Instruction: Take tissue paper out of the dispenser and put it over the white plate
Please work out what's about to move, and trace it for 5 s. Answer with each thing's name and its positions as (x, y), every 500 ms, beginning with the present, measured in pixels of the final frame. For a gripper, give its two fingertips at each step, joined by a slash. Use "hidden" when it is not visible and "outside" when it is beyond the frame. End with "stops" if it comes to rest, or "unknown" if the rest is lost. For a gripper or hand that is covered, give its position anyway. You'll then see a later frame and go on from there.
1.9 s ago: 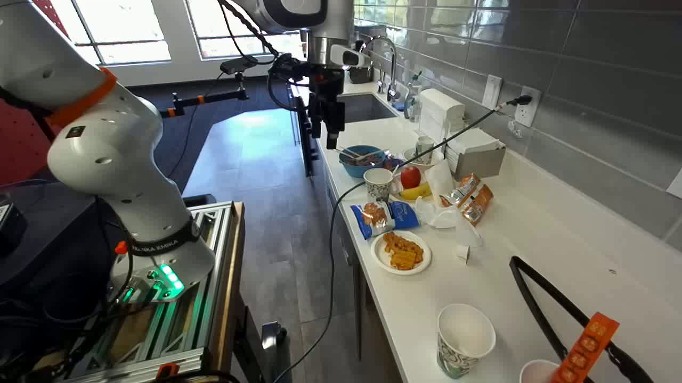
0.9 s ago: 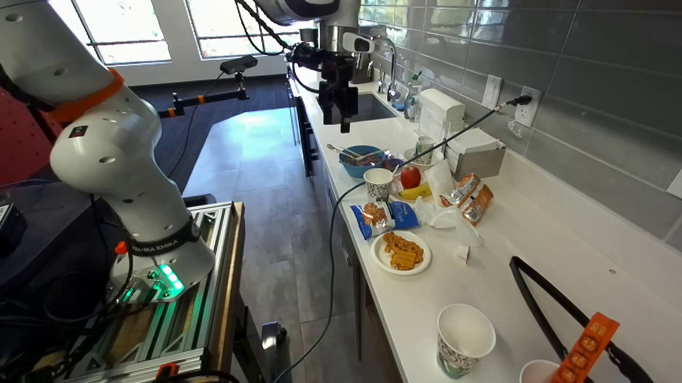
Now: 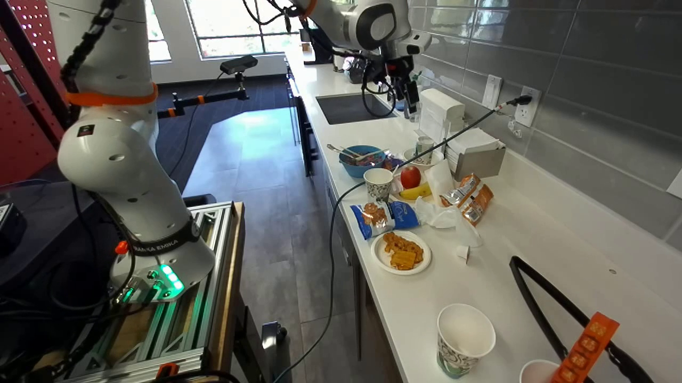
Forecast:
gripper: (413, 112)/(402, 100) (418, 122)/(412, 112) (415, 119)/(413, 111) (418, 119)/(415, 111) (434, 126)/(431, 116) (449, 128)/(446, 118) (454, 137)/(453, 126) (457, 140)/(458, 128) (460, 140)/(461, 130) (460, 141)/(461, 134) (461, 138)/(461, 138)

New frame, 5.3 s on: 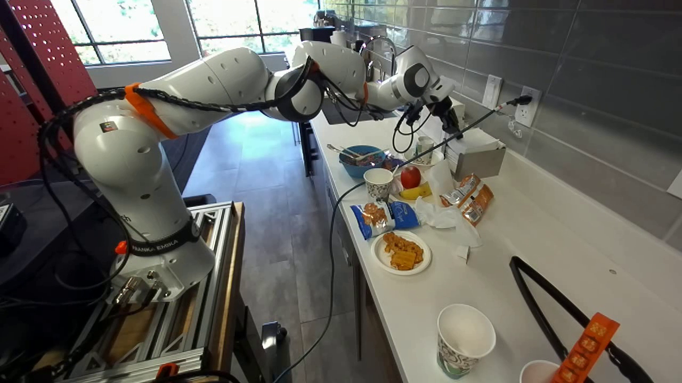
white tissue paper: (471, 139) (471, 139) (471, 139) (471, 139) (471, 139) (471, 139) (471, 138) (470, 137) (468, 134) (461, 127) (456, 122)
gripper: (461, 137)/(461, 137) (463, 138)/(463, 137) (462, 141)/(464, 135) (461, 145)/(463, 139) (462, 143)/(463, 140) (463, 140)/(464, 137) (463, 139)/(464, 135) (464, 137)/(464, 136) (464, 130)/(464, 130) (454, 112)/(454, 112) (444, 98)/(444, 98)

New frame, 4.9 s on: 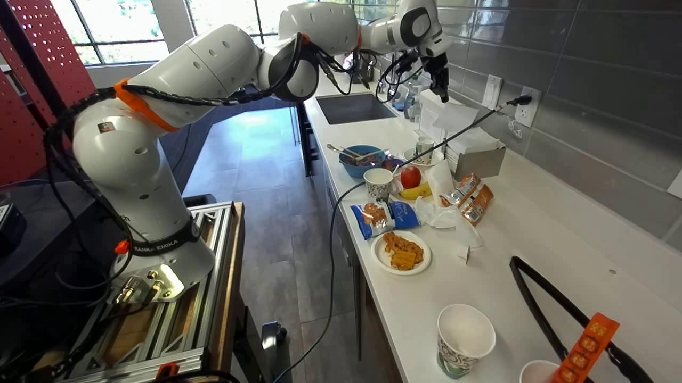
white tissue paper: (456, 121) (456, 123) (457, 124) (458, 125) (467, 116) (487, 120) (503, 164) (449, 233) (417, 256) (414, 254) (404, 246)
gripper: (447, 101)/(447, 101) (443, 101)/(443, 101) (451, 111)/(451, 110) (458, 107)/(458, 107) (465, 93)/(465, 93) (490, 95)/(490, 95) (498, 146)/(498, 146) (434, 224)/(434, 224) (414, 232)/(414, 232) (412, 230)/(412, 230) (394, 219)/(394, 219)

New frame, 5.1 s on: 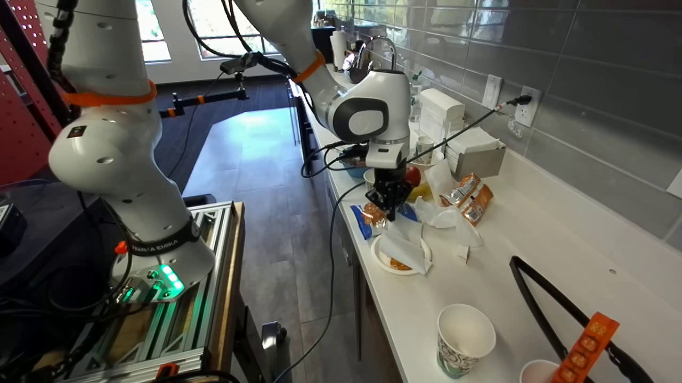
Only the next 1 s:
gripper: (391, 219)/(391, 219) (385, 231)/(393, 228) (411, 206)/(435, 190)

